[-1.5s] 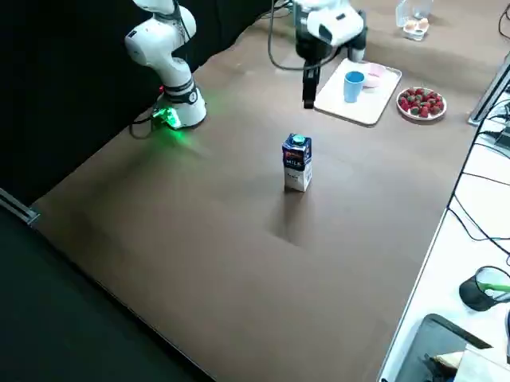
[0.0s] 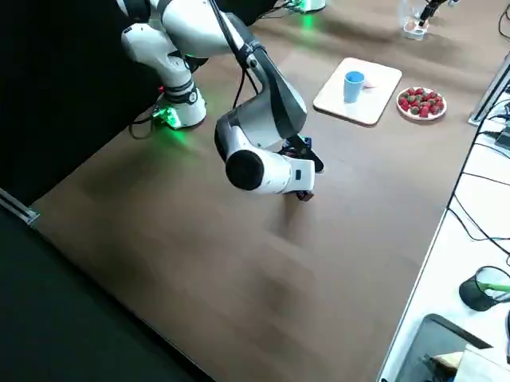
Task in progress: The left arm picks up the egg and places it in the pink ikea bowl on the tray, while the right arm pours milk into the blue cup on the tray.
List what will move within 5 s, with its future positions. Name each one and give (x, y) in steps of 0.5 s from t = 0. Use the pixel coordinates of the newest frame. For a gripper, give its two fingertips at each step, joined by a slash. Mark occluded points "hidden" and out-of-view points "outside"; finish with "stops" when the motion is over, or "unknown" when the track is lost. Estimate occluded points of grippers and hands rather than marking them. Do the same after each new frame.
left gripper: (296, 162)/(320, 170) (288, 163)/(314, 170) (285, 163)/(311, 169) (284, 163)/(311, 169) (284, 162)/(310, 169) (284, 161)/(310, 169) (284, 161)/(311, 168) (284, 160)/(311, 167) (285, 160)/(310, 167) (286, 161)/(308, 167) (291, 159)/(312, 166)

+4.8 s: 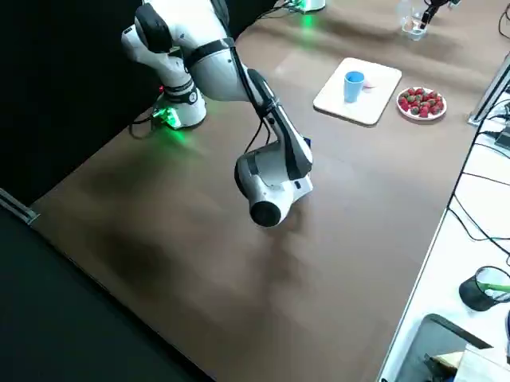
blue and white milk carton: (297, 162) (305, 158) (316, 148) (330, 124) (337, 99) (339, 88) (341, 78) (342, 71) (342, 73) (341, 75) (337, 87)
light brown egg: (423, 24) (425, 17) (421, 15) (413, 20) hidden hidden hidden (386, 57) hidden hidden hidden
left gripper: (287, 161)/(308, 167) (296, 157)/(318, 164) (309, 145)/(330, 153) (323, 117)/(343, 126) (328, 92)/(348, 101) (331, 81)/(349, 91) (334, 69)/(351, 81) (335, 63)/(351, 75) (335, 64)/(351, 76) (335, 65)/(351, 77) (330, 78)/(347, 90)
right gripper: (422, 29)/(424, 22) (424, 21)/(425, 15) (420, 20)/(422, 13) (405, 27)/(407, 20) (391, 35)/(393, 29) (389, 45)/(390, 38) (388, 55)/(387, 48) (386, 61)/(386, 54) outside outside outside

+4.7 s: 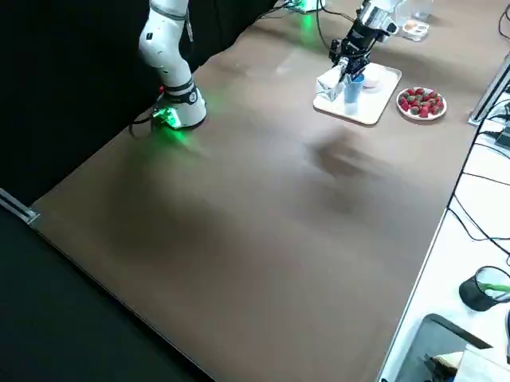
blue and white milk carton: (341, 76) (334, 97) (327, 118) (318, 141) (311, 155) (306, 161) (304, 162) (303, 161) (302, 159) stops
left gripper: (335, 66)/(351, 78) (326, 88)/(343, 100) (318, 111)/(335, 122) (309, 134)/(330, 143) (302, 150)/(324, 158) (297, 159)/(317, 168) (294, 163)/(314, 171) (293, 162)/(313, 171) (293, 162)/(312, 170) (290, 162)/(312, 171) (287, 163)/(312, 173)

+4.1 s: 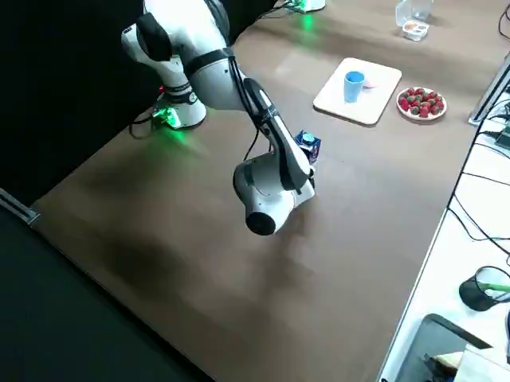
left gripper: (292, 162)/(312, 169) (289, 162)/(312, 171) (286, 163)/(312, 173) (283, 163)/(311, 175) (280, 168)/(307, 180) (276, 173)/(304, 185) (287, 168)/(314, 180) (320, 149)/(345, 159) (335, 142)/(351, 145) (343, 136)/(350, 132) (344, 117)/(352, 113)

